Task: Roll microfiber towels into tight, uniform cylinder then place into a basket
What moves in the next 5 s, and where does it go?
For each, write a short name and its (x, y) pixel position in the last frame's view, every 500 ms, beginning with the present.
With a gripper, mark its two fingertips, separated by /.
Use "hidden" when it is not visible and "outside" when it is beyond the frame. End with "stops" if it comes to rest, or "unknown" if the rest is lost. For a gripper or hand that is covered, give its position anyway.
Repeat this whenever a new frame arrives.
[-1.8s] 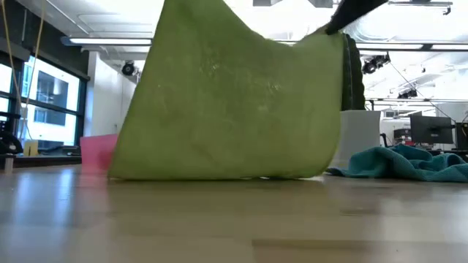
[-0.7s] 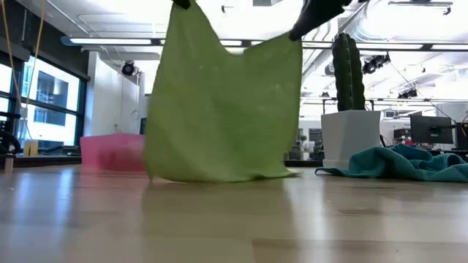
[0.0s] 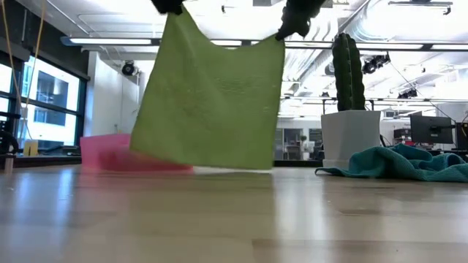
green microfiber towel: (211, 101) (223, 128) (235, 155) (230, 161) (222, 167) (218, 169) (218, 173) (218, 177) (212, 177) (212, 178) (219, 179)
robot's left gripper: (180, 4)/(180, 4) (193, 3)/(193, 3) (175, 64)/(175, 64) (138, 87)/(138, 87) (146, 106)/(146, 106) (147, 102)/(147, 103) (153, 105)/(153, 105) (147, 129)/(147, 129) (135, 130)/(135, 130) (131, 116)/(133, 130) (137, 94)/(136, 106)
robot's right gripper: (277, 37)/(277, 37) (326, 69)/(326, 69) (376, 97)/(376, 97) (319, 109)/(319, 109) (303, 130)/(303, 130) (297, 132)/(297, 132) (296, 137)/(296, 137) (291, 144)/(291, 142) (294, 169)/(294, 167) (295, 170)/(295, 168) (316, 178)/(314, 179)

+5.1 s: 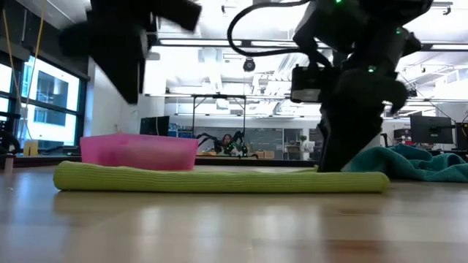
green microfiber towel: (220, 180) (231, 178) (230, 178) (227, 177) (223, 177) (239, 177) (249, 178) (275, 179) (342, 183) stops
robot's left gripper: (139, 83)/(135, 92) outside outside outside outside outside outside outside outside outside (274, 40)/(265, 22)
robot's right gripper: (322, 179)/(320, 180) (299, 163)/(297, 157) (268, 130)/(273, 135) (252, 172)/(263, 175) (263, 185)/(262, 178) (294, 160)/(286, 152) (264, 154)/(270, 153) (283, 185)/(285, 181) (323, 144)/(317, 139) (401, 125)/(387, 121) (431, 134)/(408, 132)

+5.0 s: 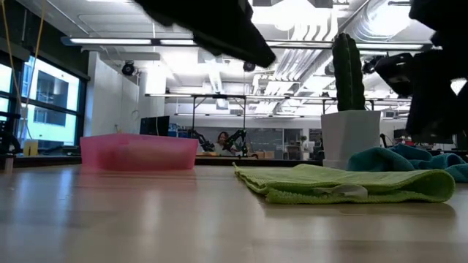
green microfiber towel: (342, 183) (342, 183) (342, 183) (344, 183) (341, 183) (335, 184) (333, 181) (323, 180) (313, 178) (307, 178) (306, 178)
robot's left gripper: (274, 40)/(265, 22) (279, 143)/(274, 147) (277, 150)/(268, 157) (291, 172)/(283, 183) (277, 186)/(278, 188) (283, 175)/(283, 174) (289, 156)/(290, 154) (280, 138)/(281, 136) (240, 172)/(241, 171) (236, 174)/(238, 173) (236, 174)/(237, 173)
robot's right gripper: (431, 134)/(408, 132) (429, 171)/(399, 161) (459, 177)/(402, 159) outside/(406, 186) (437, 207)/(423, 202) (430, 202)/(429, 202) (417, 177)/(417, 177) (416, 182)/(416, 182) (382, 176)/(382, 176) (414, 134)/(394, 144) (377, 172)/(361, 169)

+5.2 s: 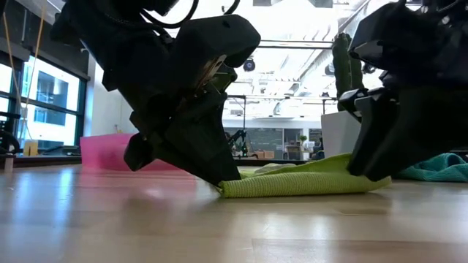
green microfiber towel: (306, 178) (302, 177) (296, 177) (294, 179) (292, 180) (303, 178) (313, 176) (311, 175) (301, 175) (301, 174) (306, 174)
robot's left gripper: (236, 174)/(237, 174) (236, 175)/(237, 174) (236, 175)/(237, 174) (236, 175)/(238, 174) (252, 161)/(257, 158) (257, 113)/(259, 112) (255, 83)/(255, 76) (273, 77)/(272, 74) (263, 151)/(263, 163) (256, 146)/(256, 158) (254, 118)/(253, 129)
robot's right gripper: (366, 175)/(352, 171) (367, 177)/(344, 168) (363, 172)/(332, 159) (365, 191)/(337, 176) (365, 193)/(362, 191) (391, 200)/(390, 200) (392, 189)/(392, 189) (366, 177)/(366, 177) (360, 175)/(360, 175) (359, 182)/(359, 182) (367, 190)/(367, 190)

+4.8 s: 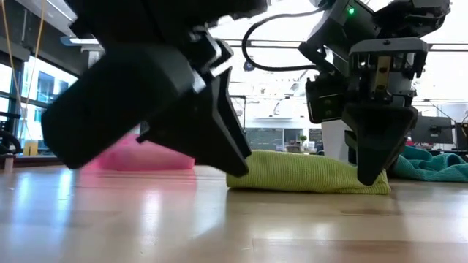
green microfiber towel: (306, 173) (307, 175) (311, 178) (296, 181) (289, 183) (285, 184) (280, 185) (284, 183) (289, 180) (294, 178) (324, 183)
robot's left gripper: (252, 138)/(250, 152) (253, 151)/(252, 163) (238, 180)/(240, 186) (240, 190)/(241, 189) (236, 190)/(236, 190) (244, 187)/(244, 187) (246, 187)/(246, 186) (253, 179)/(254, 179) (224, 177)/(228, 172) (160, 142)/(156, 139) (219, 72)/(217, 64)
robot's right gripper: (366, 189)/(366, 189) (368, 190)/(368, 190) (373, 191)/(373, 191) (376, 171)/(366, 178) (415, 106)/(382, 106) (372, 170)/(352, 156) (365, 184)/(344, 173) (377, 210)/(340, 194) (377, 215)/(373, 214) (384, 218)/(383, 218) (420, 209)/(420, 209)

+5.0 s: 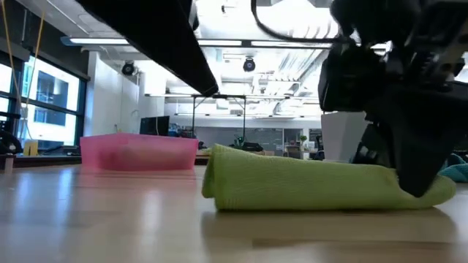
green microfiber towel: (324, 183) (327, 182) (332, 186) (322, 191) (320, 190) (311, 189) (298, 188) (282, 189) (272, 191) (290, 178) (301, 173)
robot's left gripper: (219, 72)/(217, 64) (271, 122)/(272, 125) (267, 172)/(269, 181) (227, 208)/(228, 200) (247, 199)/(259, 186) (259, 194)/(273, 180) (263, 191)/(277, 176) (266, 190)/(280, 175) (273, 183)/(288, 159) (239, 152)/(243, 140) (222, 90)/(220, 79)
robot's right gripper: (420, 209)/(420, 209) (405, 198)/(405, 199) (404, 194)/(403, 199) (432, 100)/(400, 122) (437, 126)/(403, 122) (423, 186)/(393, 177) (429, 188)/(363, 165) (389, 221)/(341, 192) (367, 216)/(355, 208) (372, 218)/(371, 218) (361, 178)/(361, 178)

